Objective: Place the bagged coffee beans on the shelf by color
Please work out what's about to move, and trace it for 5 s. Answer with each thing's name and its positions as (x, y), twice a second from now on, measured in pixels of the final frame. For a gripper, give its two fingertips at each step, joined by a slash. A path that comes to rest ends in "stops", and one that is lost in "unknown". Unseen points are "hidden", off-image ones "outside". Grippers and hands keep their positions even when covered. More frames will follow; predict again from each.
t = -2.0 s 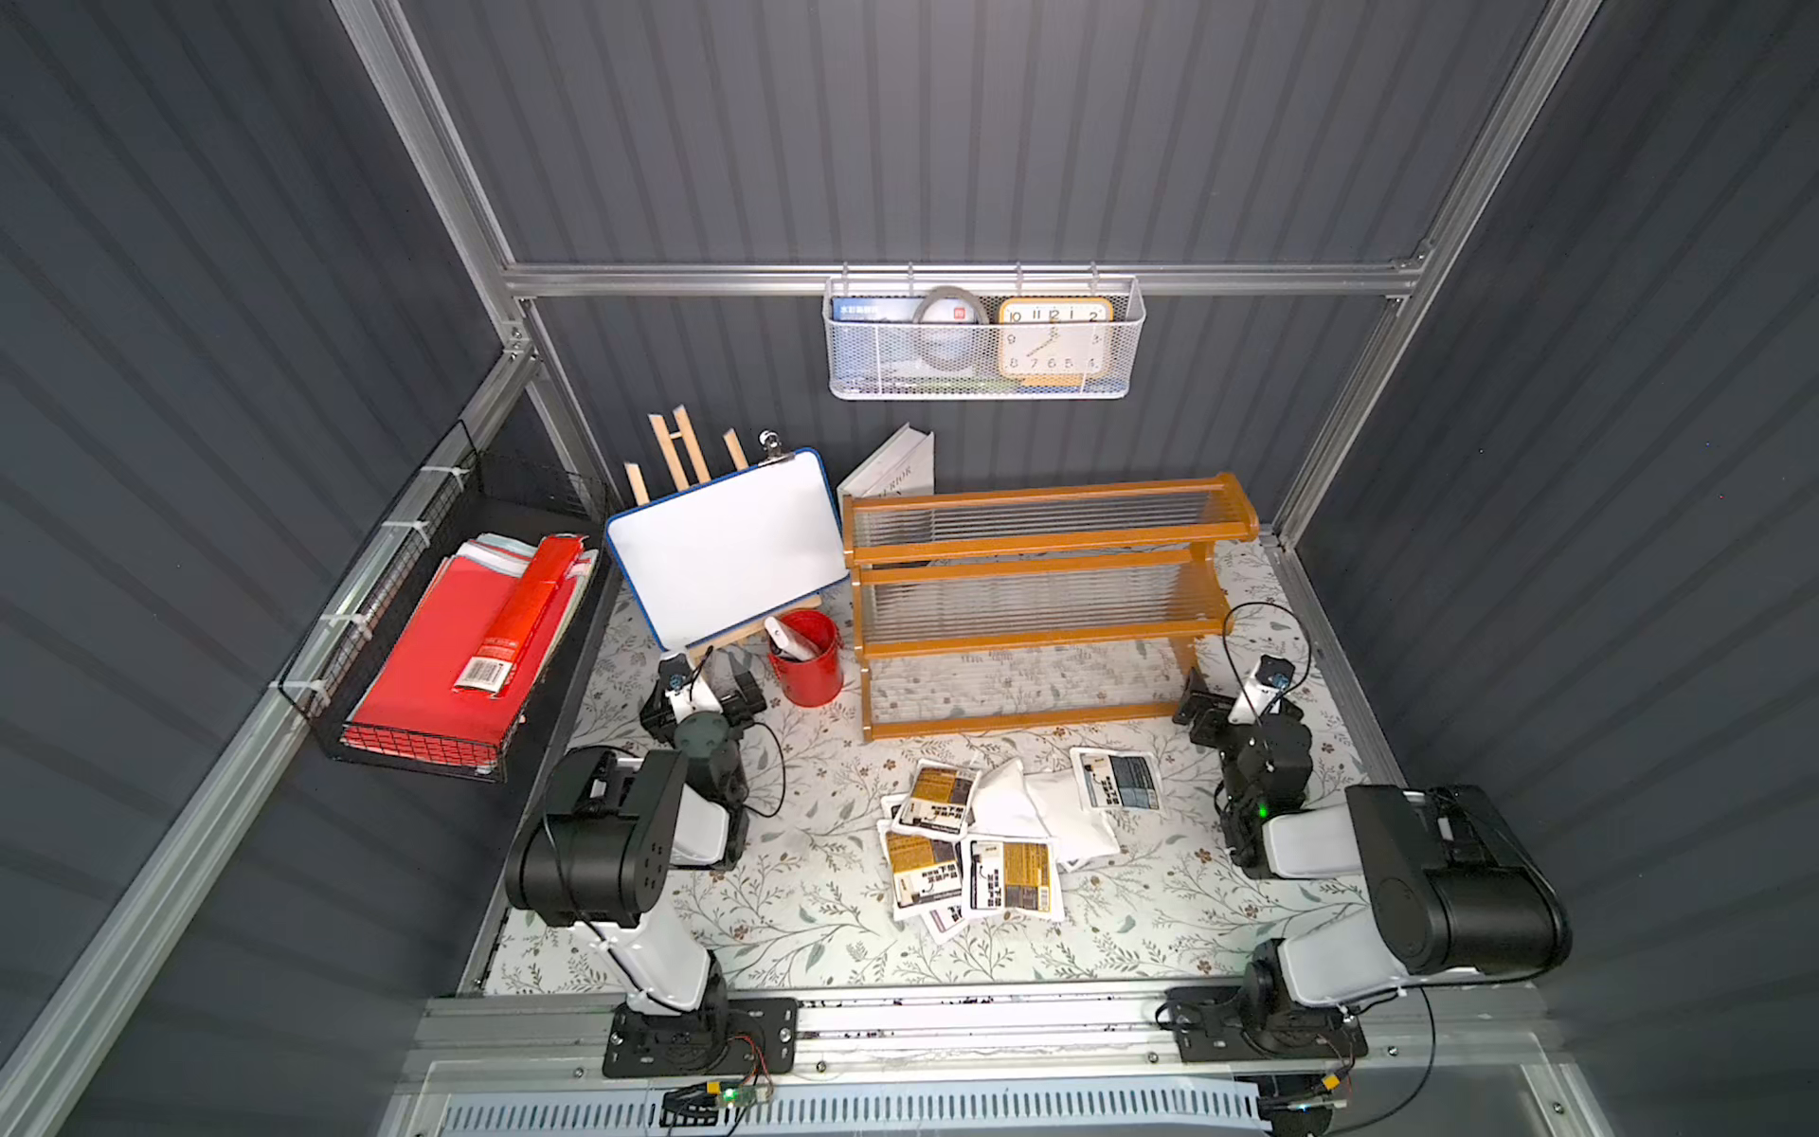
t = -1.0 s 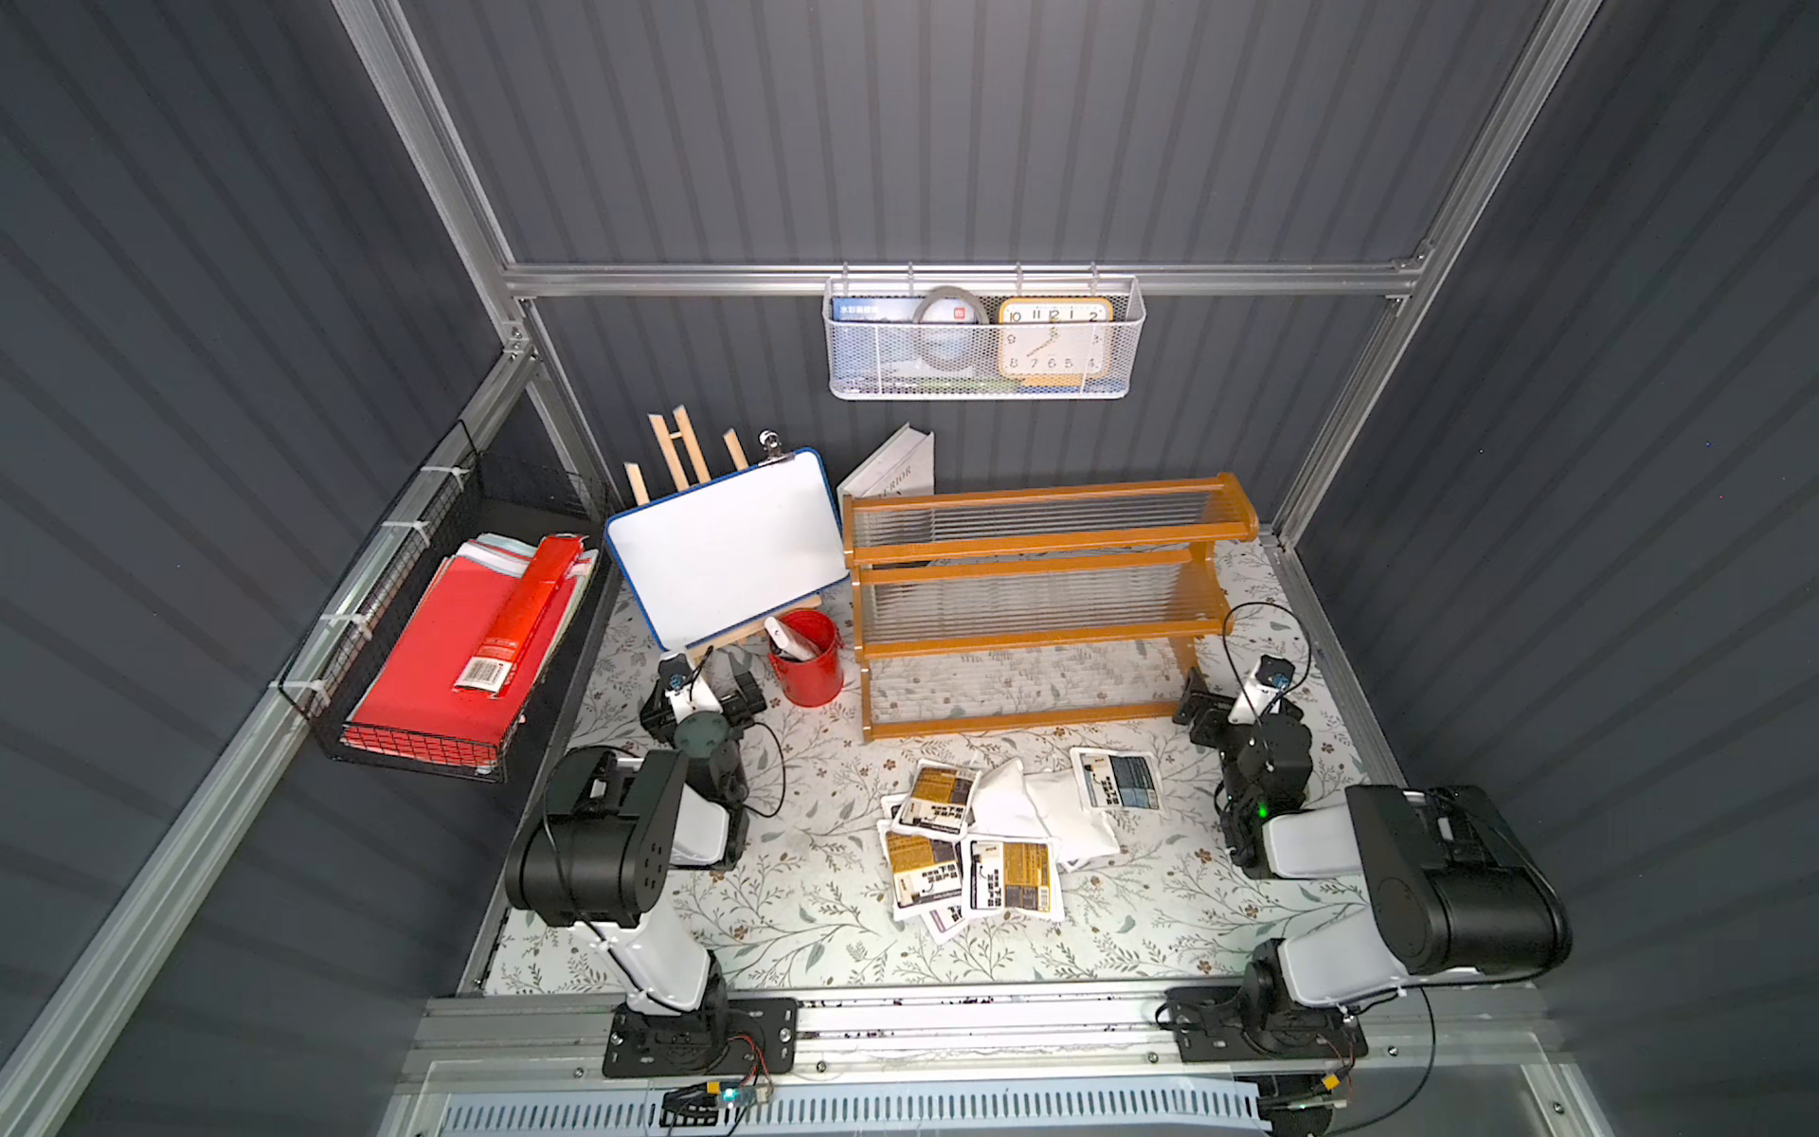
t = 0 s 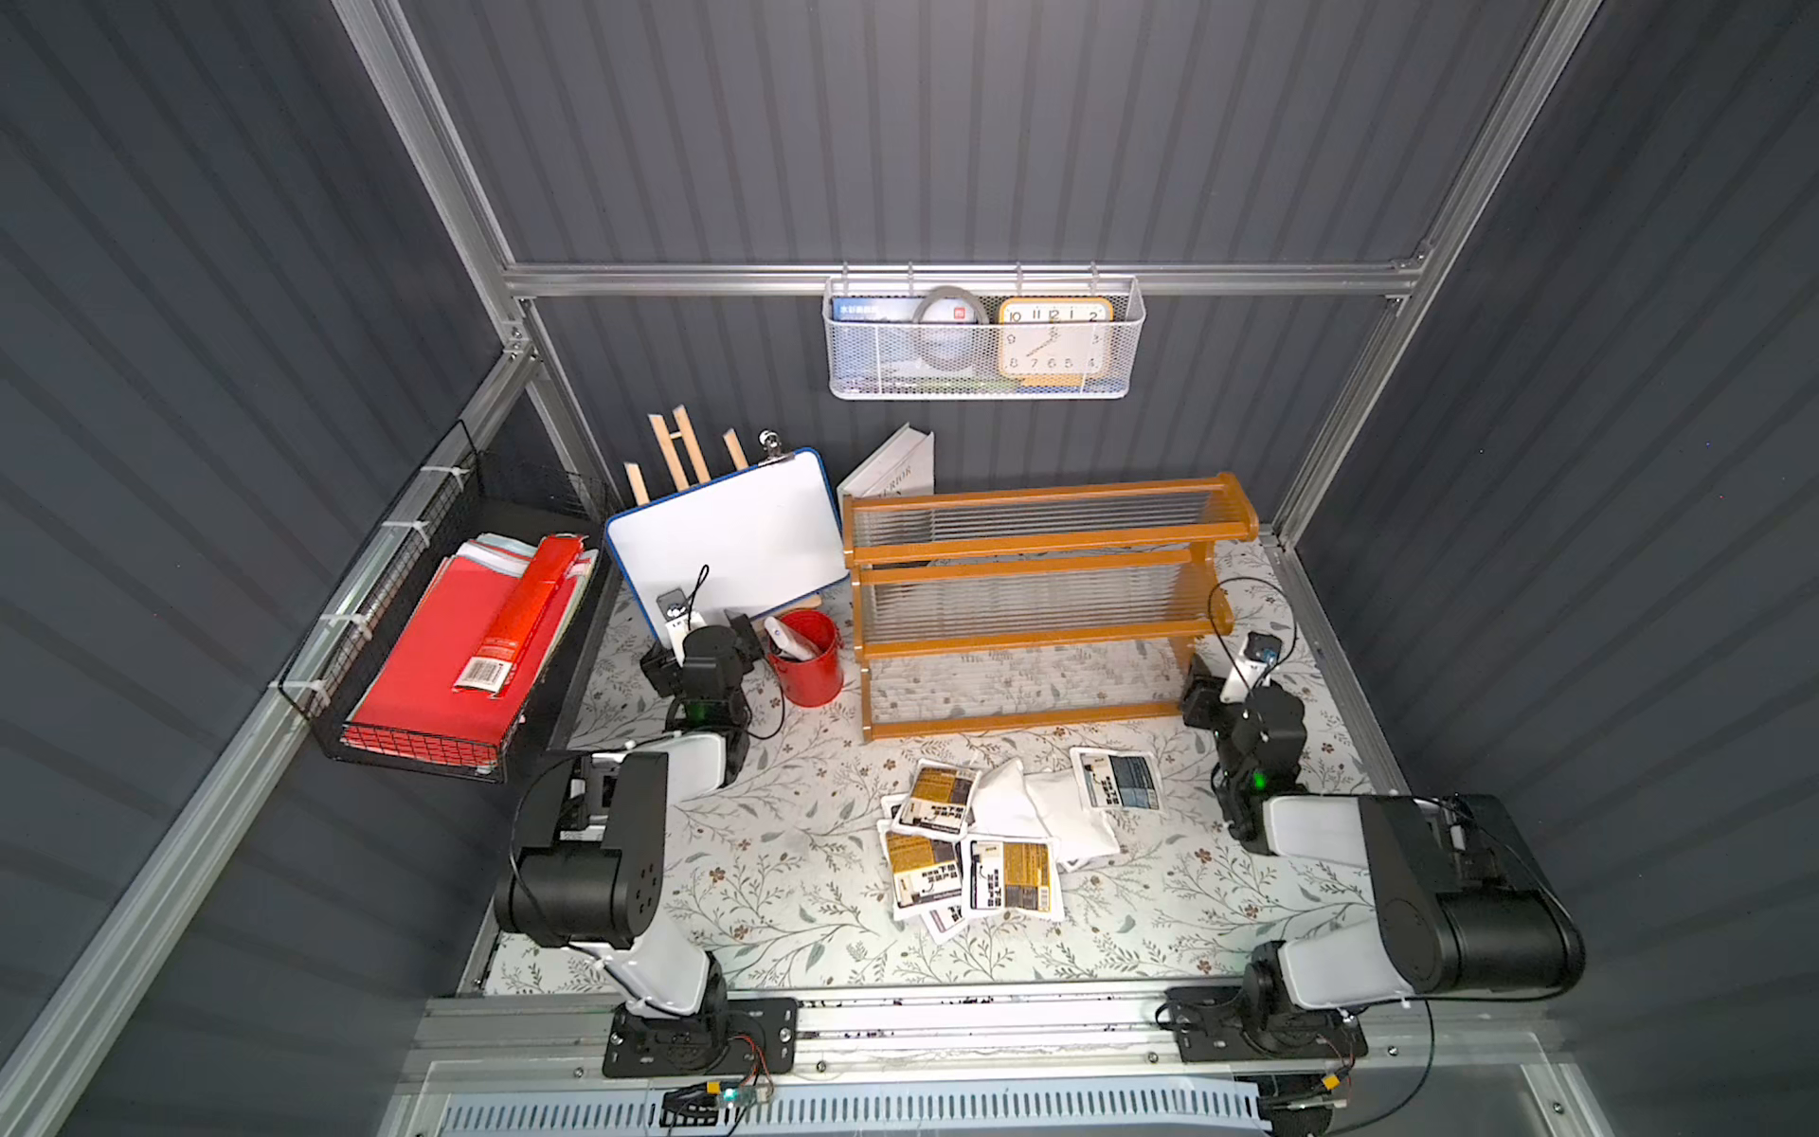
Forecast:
robot's left gripper: (662, 644)/(725, 615) (695, 673)/(760, 647) (755, 686)/(822, 675) (826, 715)/(889, 725) (878, 739)/(921, 755) (883, 742)/(925, 760) (838, 729)/(887, 739) (832, 731)/(881, 739) (866, 742)/(904, 754) (871, 742)/(913, 756) (883, 709)/(925, 720)
robot's right gripper: (1191, 658)/(1239, 666) (1096, 674)/(1120, 672) (982, 735)/(1001, 733) (957, 813)/(971, 809) (950, 823)/(968, 820) (949, 827)/(966, 824) (955, 797)/(976, 794) (947, 804)/(967, 801) (938, 801)/(956, 798) (941, 791)/(942, 791) (961, 783)/(962, 782)

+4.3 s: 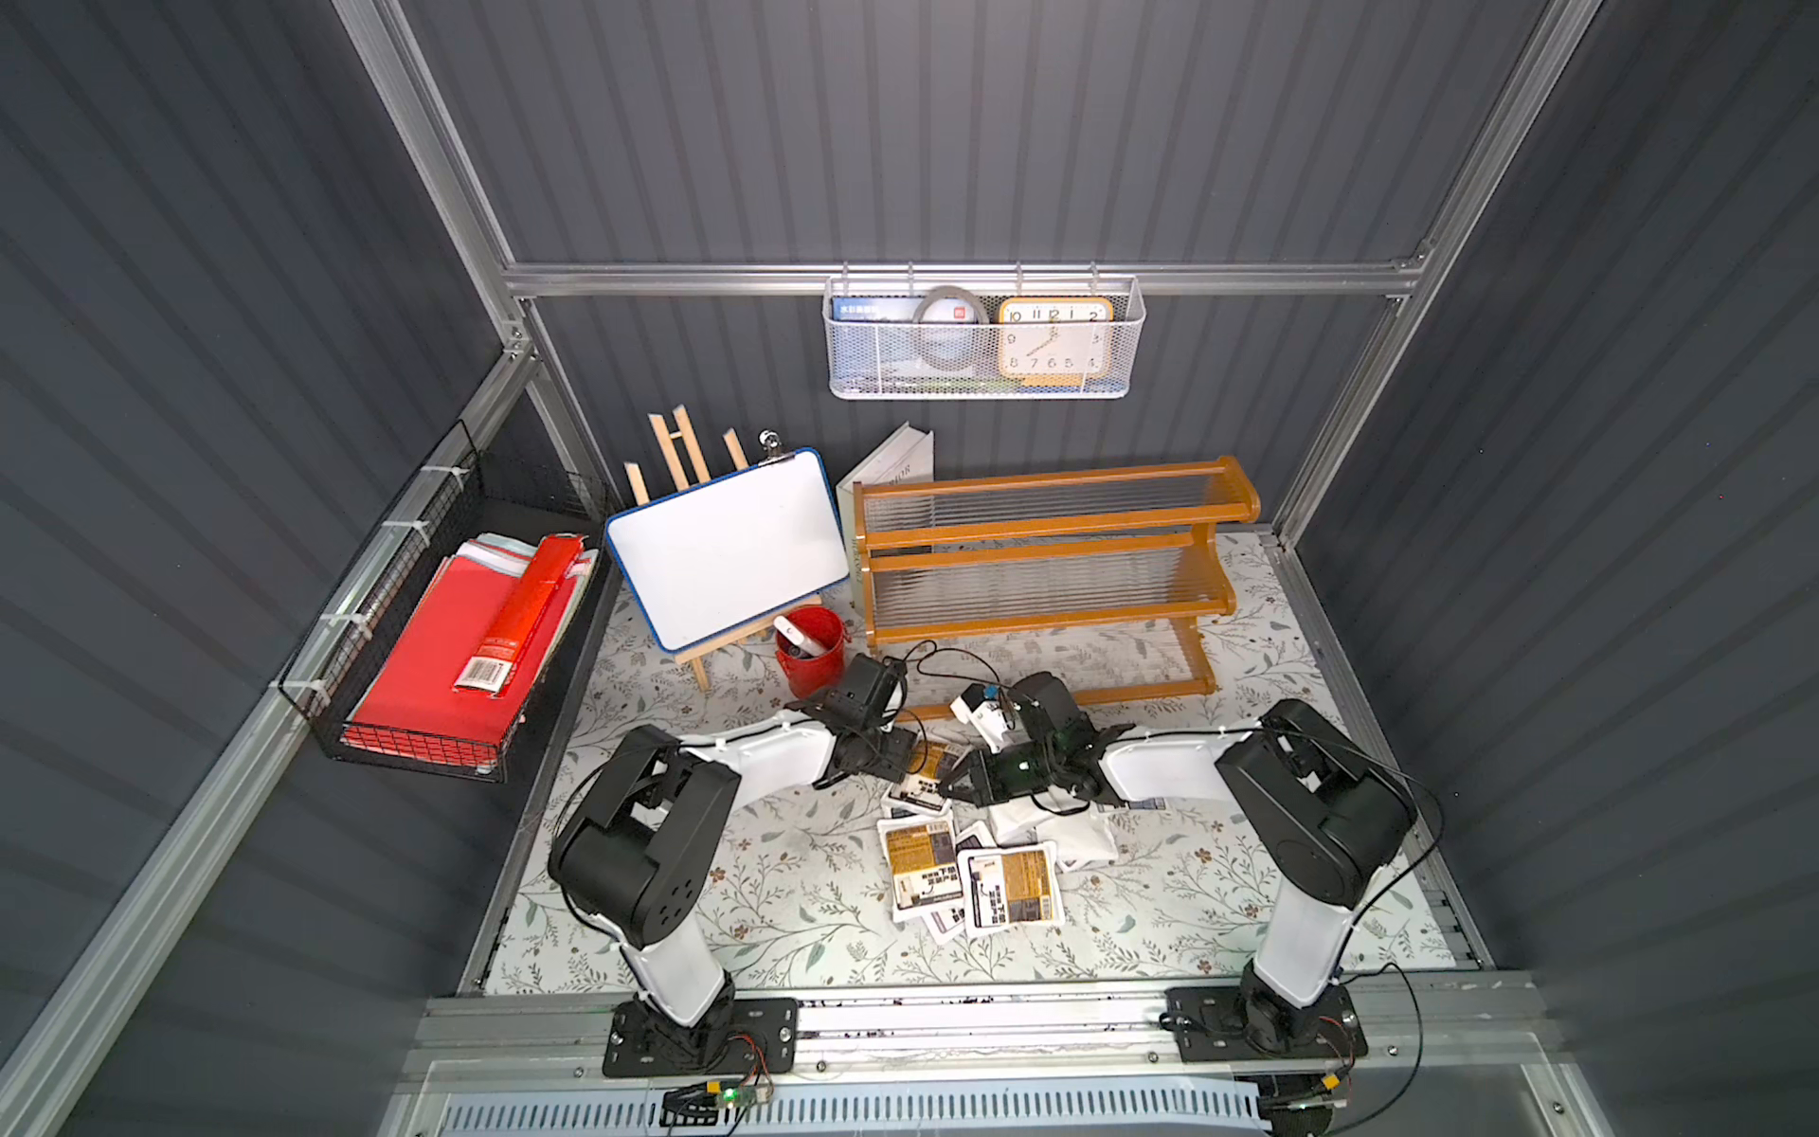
yellow-label coffee bag: (924, 776) (934, 769) (944, 762) (952, 750) (954, 720) (956, 696) (958, 675) (956, 652) (954, 629) (954, 611) (962, 610)
robot's left gripper: (872, 745)/(909, 757) (887, 722)/(931, 737) (895, 707)/(934, 718) (908, 713)/(944, 727) (924, 725)/(952, 738) (948, 739)/(949, 740) (951, 696)/(953, 696) (961, 650)/(964, 650) stops
robot's right gripper: (940, 792)/(940, 792) (954, 793)/(955, 793) (970, 773)/(971, 773) (969, 771)/(970, 771) (965, 742)/(966, 742) (973, 734)/(974, 734) (982, 716)/(997, 710) (998, 677)/(1012, 675) (993, 662)/(1004, 663) (985, 666)/(996, 669) (973, 649)/(981, 651)

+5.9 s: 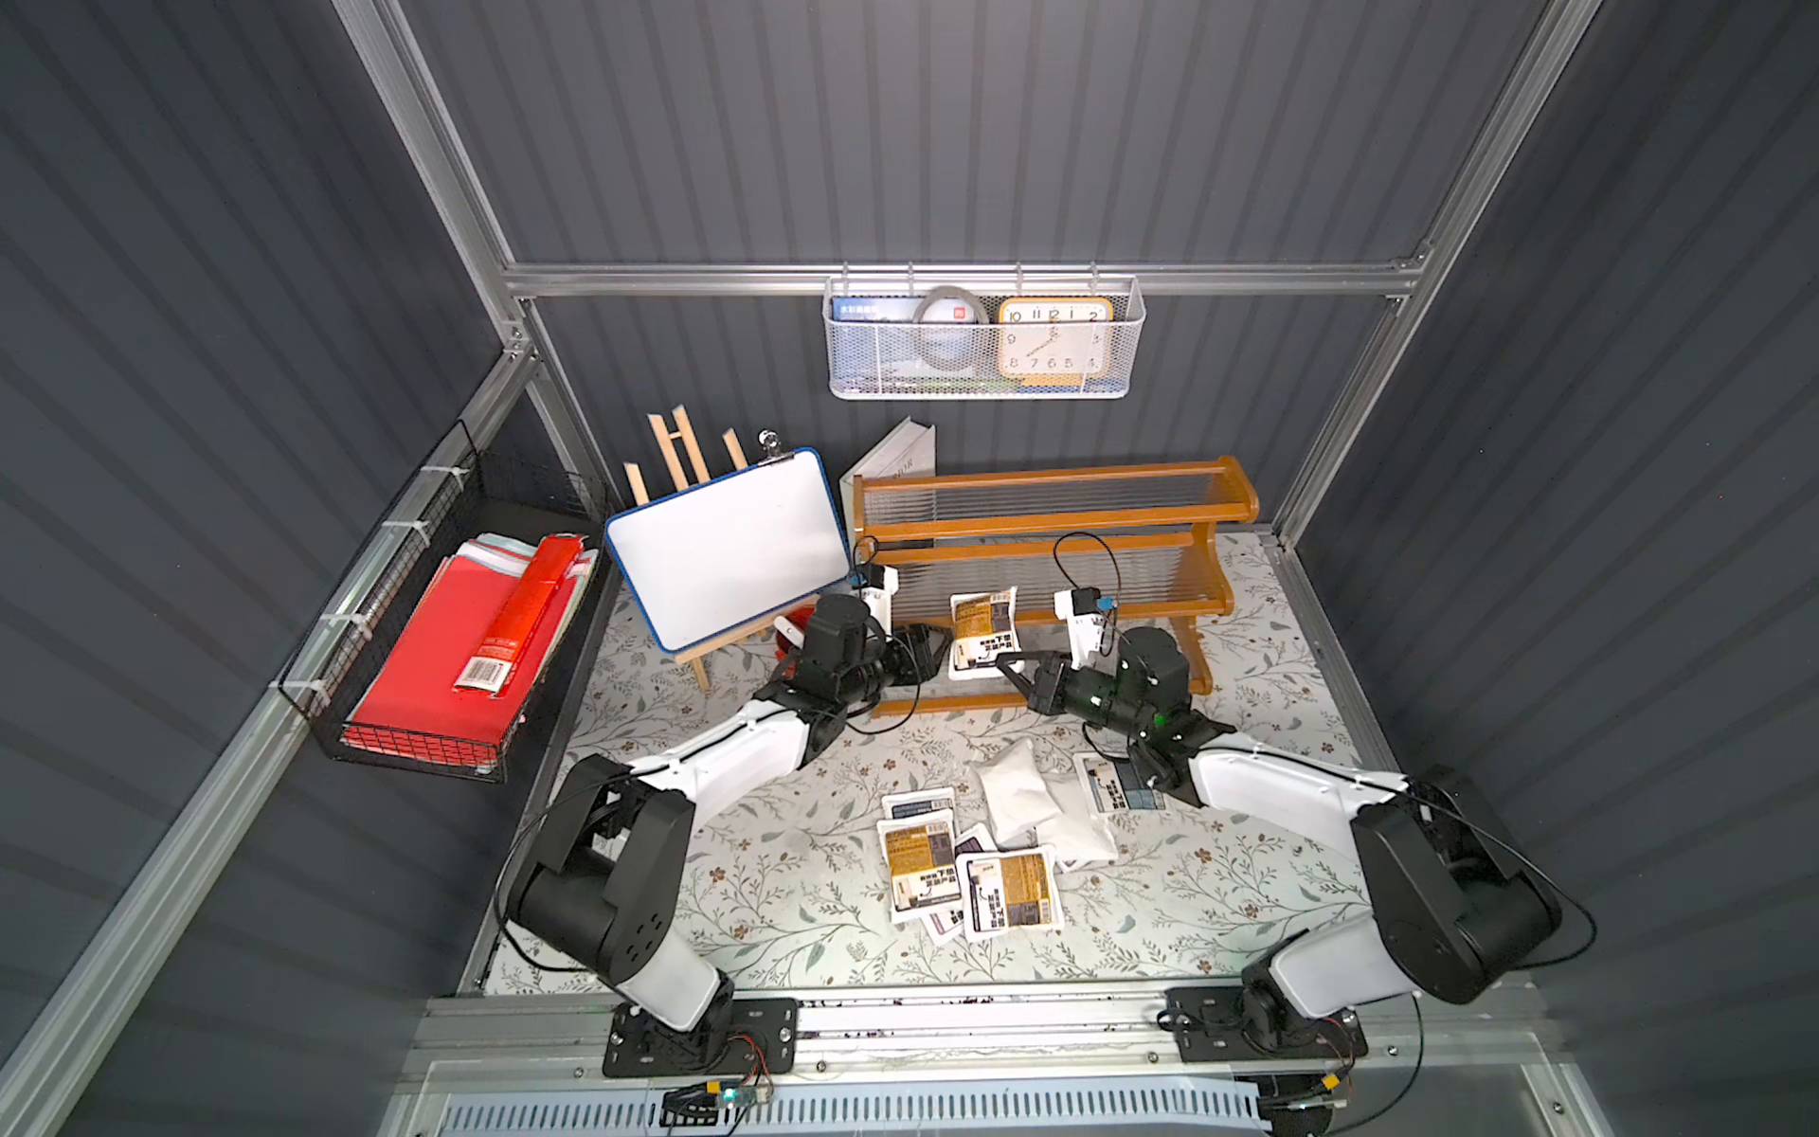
yellow-label coffee bag: (983, 631) (1003, 623) (993, 526) (958, 448) (924, 459) (916, 483) stops
robot's left gripper: (921, 637)/(948, 633) (883, 624)/(913, 618) (872, 634)/(903, 626) (869, 639)/(901, 632) (859, 645)/(891, 638) (856, 641)/(889, 633) (856, 642)/(889, 634) (854, 653)/(887, 645) (848, 700)/(881, 692) (884, 770)/(918, 765) (878, 790)/(911, 785)
robot's right gripper: (997, 660)/(998, 660) (1026, 680)/(1027, 679) (1011, 551)/(1012, 551) (977, 464)/(977, 465) (934, 482)/(935, 483) (927, 501)/(937, 508) (944, 504)/(976, 523) (996, 580)/(1032, 587) (948, 736)/(977, 725) (946, 822)/(969, 809) (936, 829)/(954, 818)

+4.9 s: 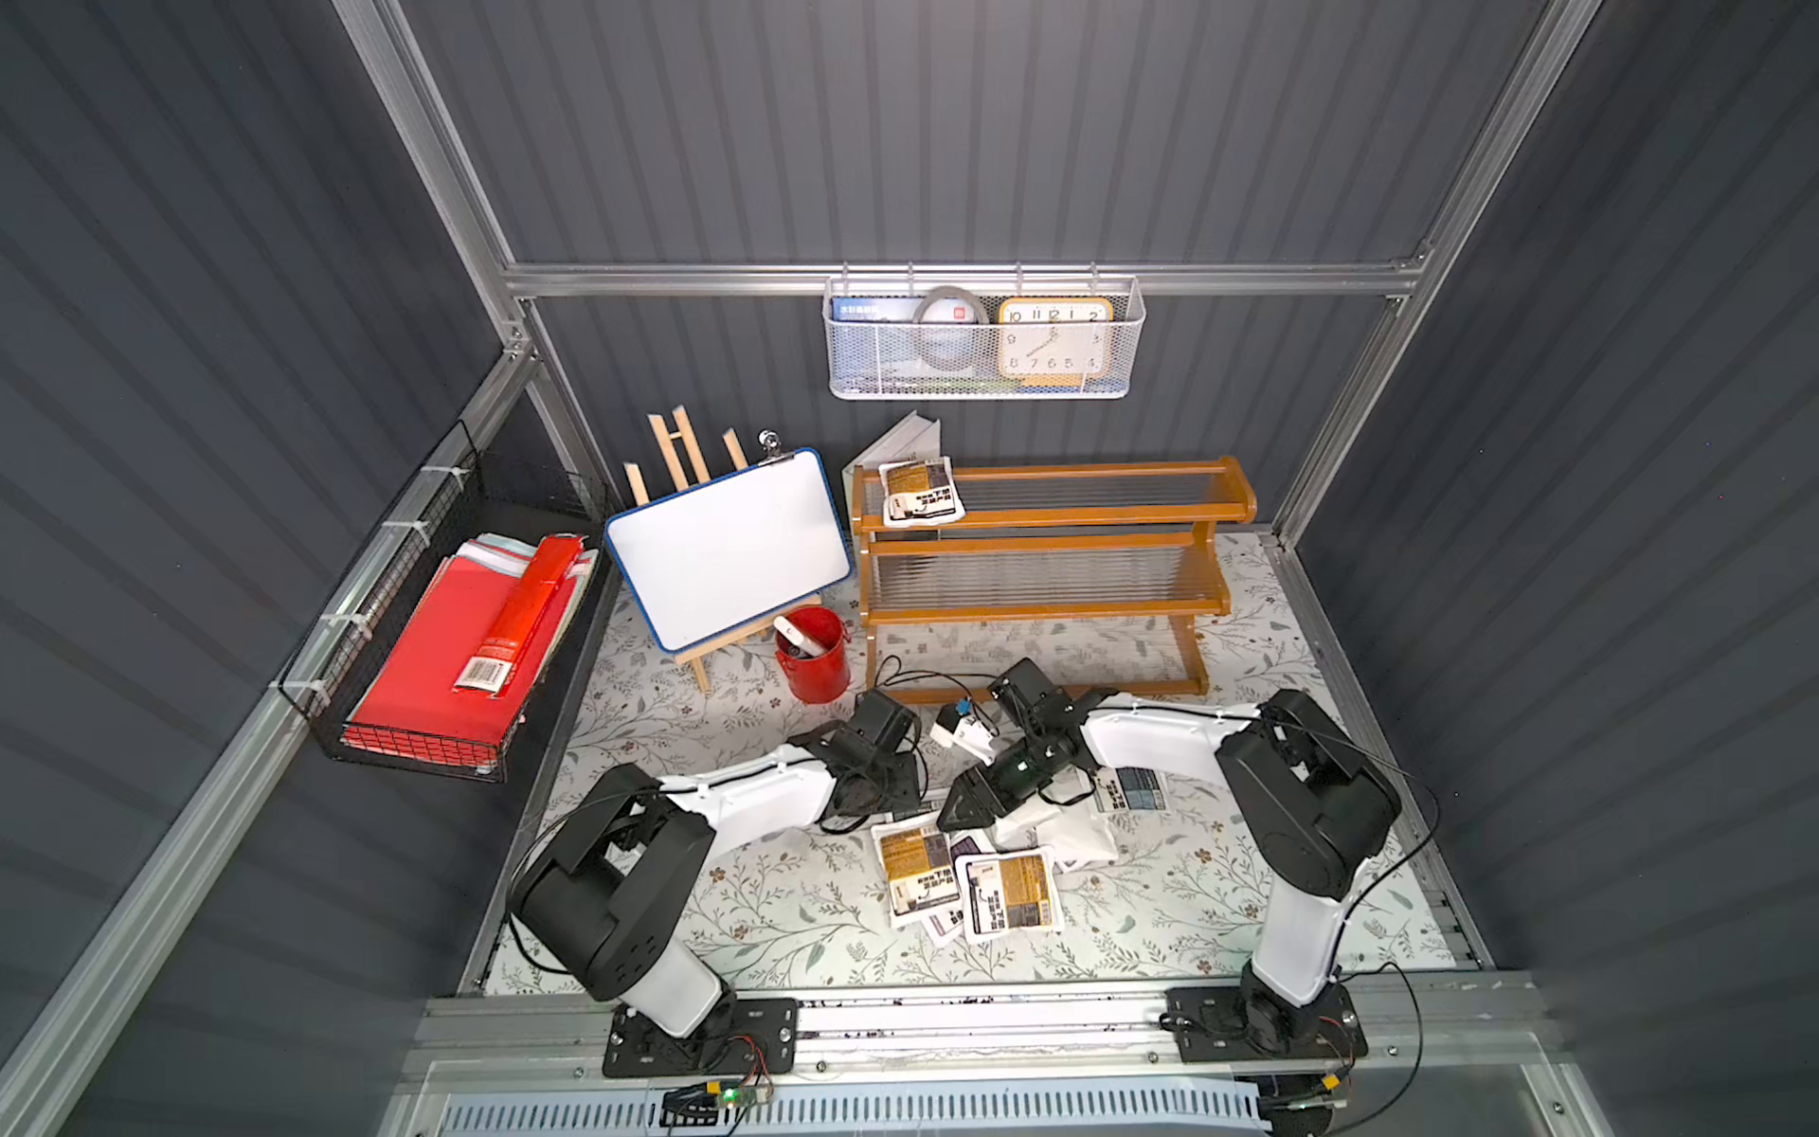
yellow-label coffee bag: (915, 867) (915, 868) (922, 846) (940, 788) (937, 767) (937, 758) (941, 750) (946, 748) (948, 739) (948, 719) (956, 688)
robot's left gripper: (881, 793)/(914, 787) (872, 786)/(905, 781) (873, 780)/(907, 775) (867, 726)/(909, 717) (891, 756)/(929, 750) (904, 769)/(939, 765) (917, 771)/(942, 768) (926, 770)/(943, 769) (937, 770)/(940, 770) (932, 743)/(934, 743) (950, 708)/(952, 707)
robot's right gripper: (939, 829)/(958, 818) (930, 827)/(948, 815) (929, 825)/(930, 825) (969, 752)/(970, 752) (965, 732)/(966, 732) (965, 730)/(966, 730) (968, 723)/(968, 723) (970, 717)/(970, 717) (970, 713)/(970, 713) (972, 711)/(983, 716) (984, 715)/(995, 719)

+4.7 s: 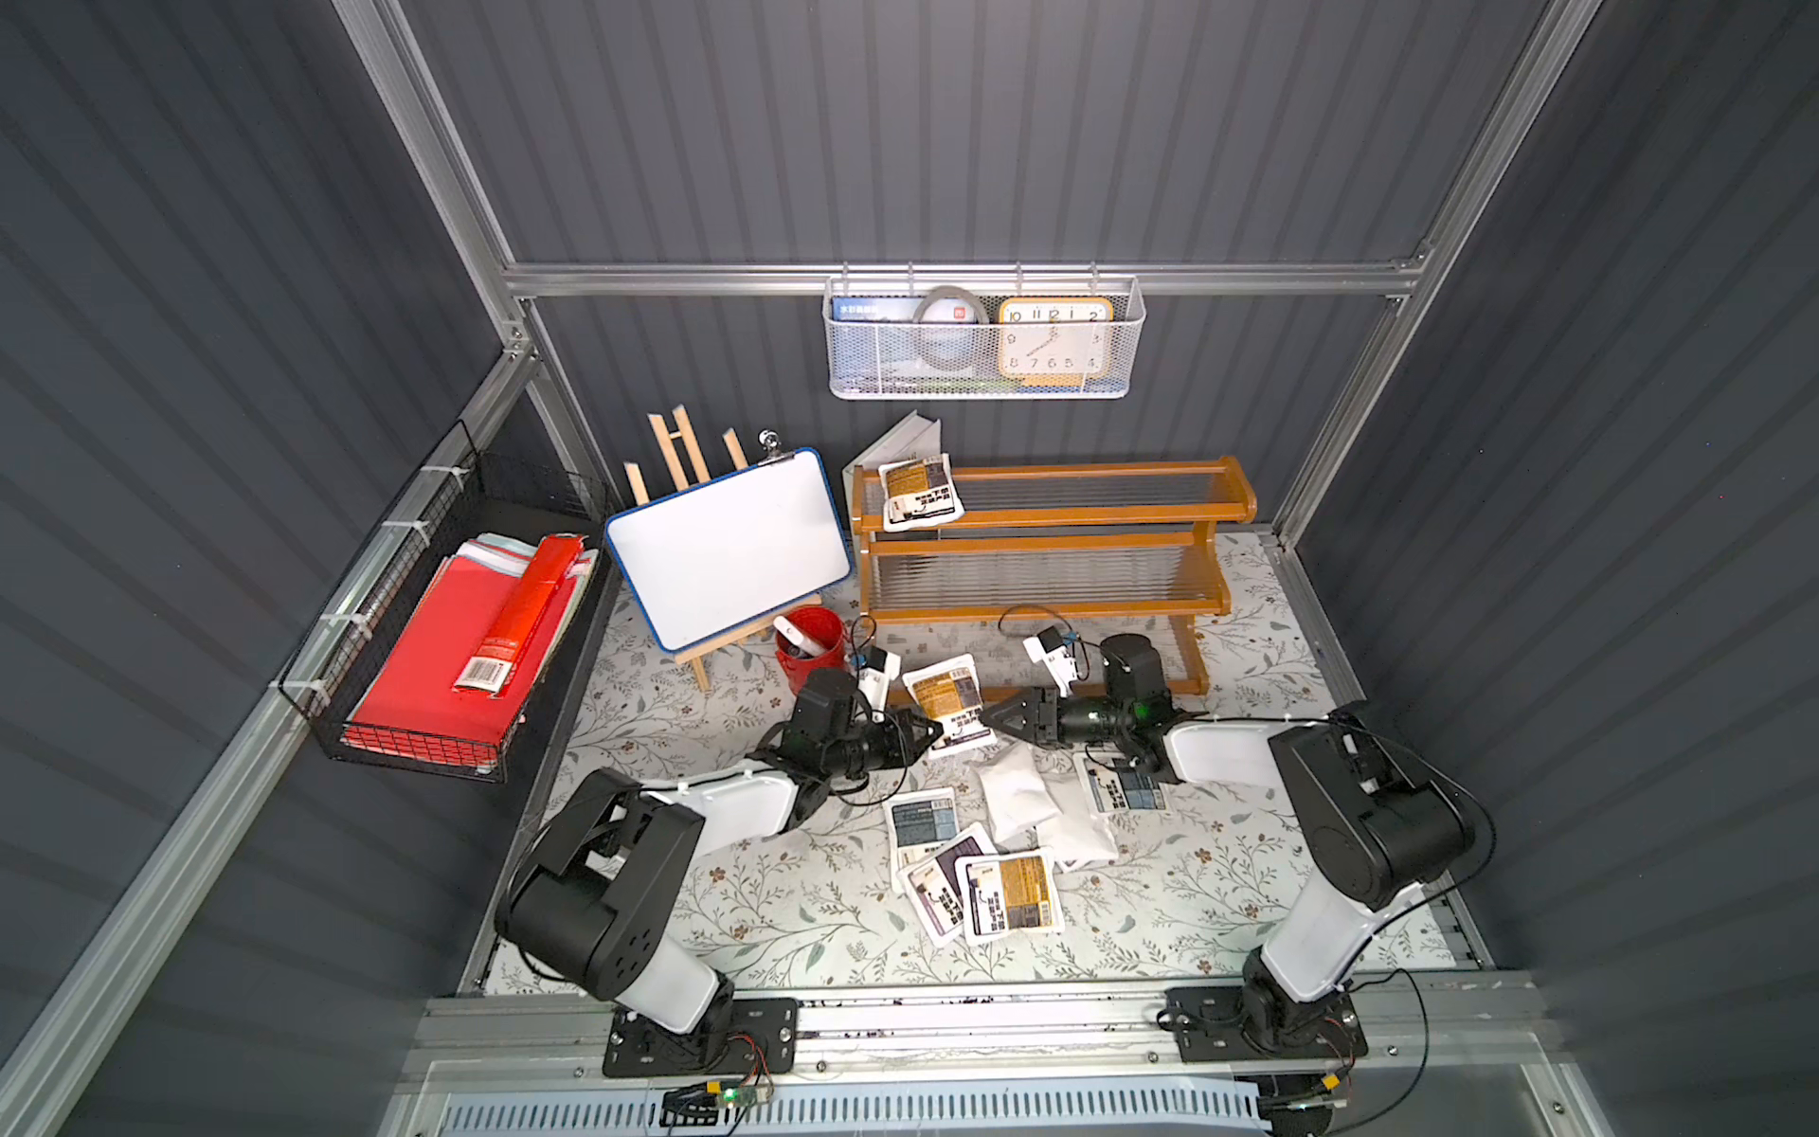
yellow-label coffee bag: (949, 705) (961, 677) (965, 672) (980, 676) (1028, 582) (1042, 464) (1033, 453) (1033, 479) stops
robot's left gripper: (937, 729)/(939, 728) (953, 704)/(955, 704) (958, 700)/(960, 699) (939, 698)/(959, 691) (869, 710)/(899, 696) (861, 715)/(892, 700) (861, 715)/(892, 700) (862, 713)/(893, 698) (862, 711)/(894, 697) (926, 712)/(960, 706) (901, 728)/(937, 718)
robot's right gripper: (981, 719)/(992, 724) (984, 708)/(993, 712) (986, 699)/(990, 702) (997, 704)/(999, 704) (1049, 651)/(1051, 650) (1056, 466)/(1057, 467) (1044, 480)/(1045, 483) (1042, 479)/(1055, 502) (1062, 554)/(1094, 584) (1016, 775)/(1045, 768) (993, 879)/(1025, 853)

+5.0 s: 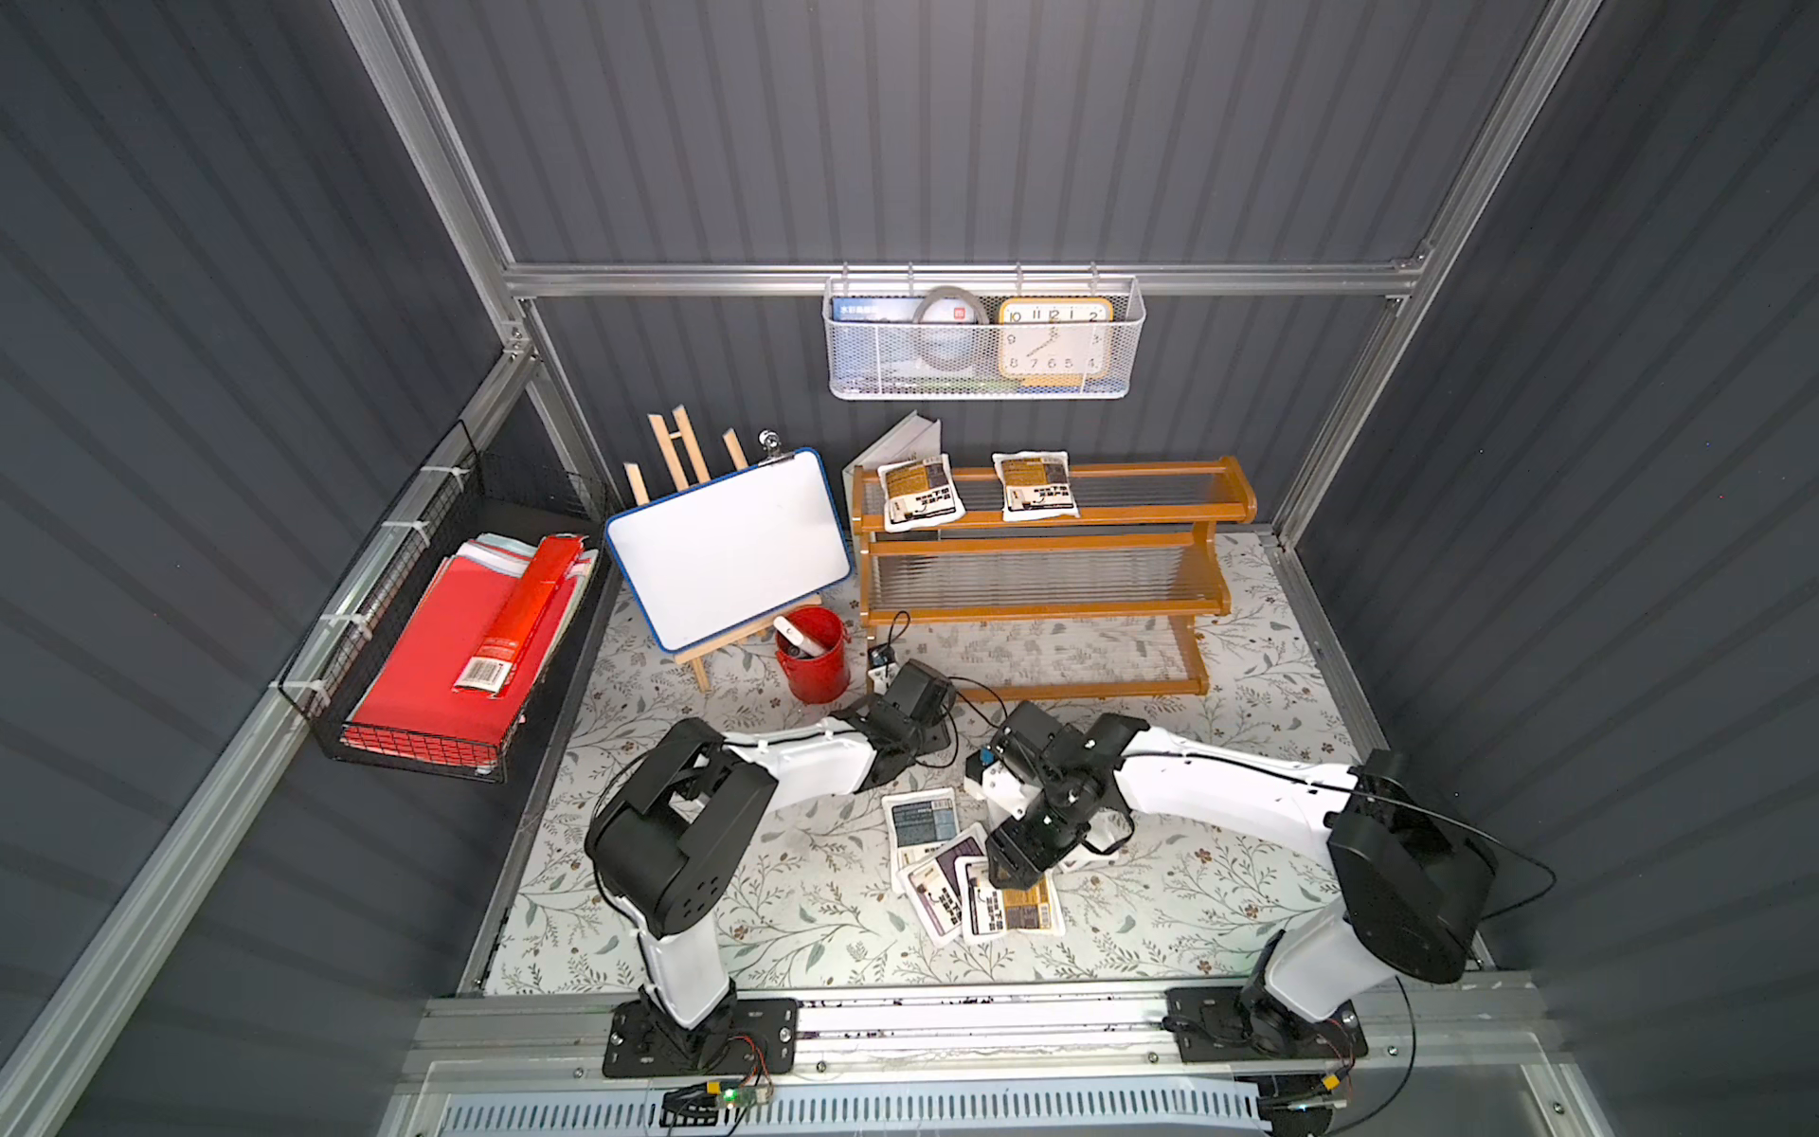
yellow-label coffee bag: (1009, 893) (1013, 888) (1006, 870) (1000, 852) (996, 839) (999, 843) (1003, 847) (1003, 847) (1002, 846) (985, 832) (970, 821)
blue-label coffee bag: (924, 836) (923, 831) (922, 813) (921, 795) (920, 780) (919, 775) stops
purple-label coffee bag: (952, 884) (952, 879) (950, 859) (948, 839) (947, 828) (951, 840) (952, 847) (952, 847) (951, 847) (940, 849) (932, 850)
white coffee bag: (1018, 790) (1016, 787) (1010, 776) (1005, 764) (1000, 755) stops
robot's left gripper: (899, 729)/(935, 718) (892, 725)/(929, 712) (912, 714)/(949, 702) (936, 755)/(971, 750) (956, 790)/(985, 787) (964, 797)/(987, 796) (964, 796)/(985, 795) (940, 732)/(966, 730) (926, 721)/(959, 715) (932, 733)/(966, 730) (923, 769)/(959, 768)
robot's right gripper: (994, 883)/(1026, 856) (1000, 890)/(1033, 869) (970, 769)/(1003, 754) (974, 791)/(1002, 779) (993, 836)/(1019, 826) (979, 810)/(1006, 801) (987, 779)/(1014, 766) (1005, 829)/(1036, 818) (1018, 872)/(1050, 861) (962, 793)/(992, 786) (970, 808)/(1003, 802)

